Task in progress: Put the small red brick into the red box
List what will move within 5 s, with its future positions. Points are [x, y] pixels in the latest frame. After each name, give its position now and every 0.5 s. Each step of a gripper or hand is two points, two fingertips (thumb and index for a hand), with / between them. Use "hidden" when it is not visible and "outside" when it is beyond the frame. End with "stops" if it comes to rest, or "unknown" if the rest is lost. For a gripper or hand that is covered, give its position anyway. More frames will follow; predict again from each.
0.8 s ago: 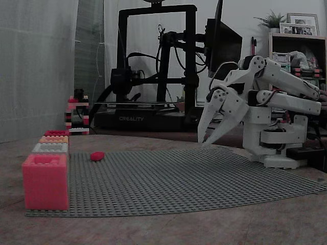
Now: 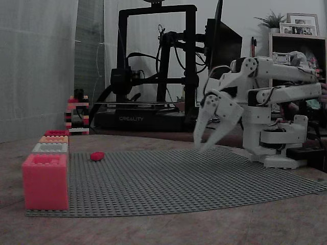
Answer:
small red brick: [97, 156] [97, 156] [97, 156] [97, 156] [97, 156] [86, 135] [66, 110] [59, 119] hidden hidden hidden
human hand on the left: [290, 104]/[289, 106] [272, 92]/[268, 95] [269, 97]/[265, 99] [267, 100]/[263, 103] [266, 102]/[263, 104] [264, 94]/[260, 96] [259, 84]/[255, 85] outside outside [273, 82]/[268, 86] [295, 103]/[292, 106]
human hand on the right: [320, 89]/[319, 84] [302, 76]/[302, 71] [293, 80]/[293, 75] [286, 83]/[285, 79] [285, 84]/[284, 80] [284, 85]/[283, 81] [283, 86]/[282, 83] [283, 86]/[282, 82] [289, 81]/[288, 77] [305, 80]/[305, 75] [323, 90]/[324, 86]
gripper: [200, 151]/[200, 151] [143, 124]/[137, 120] [111, 144]/[101, 141] [103, 154]/[91, 150] [102, 160]/[91, 157] [93, 150]/[88, 148] [63, 116]/[60, 112] [58, 134]/[55, 129] [59, 133]/[55, 128] [92, 84]/[92, 84] [188, 144]/[188, 144]

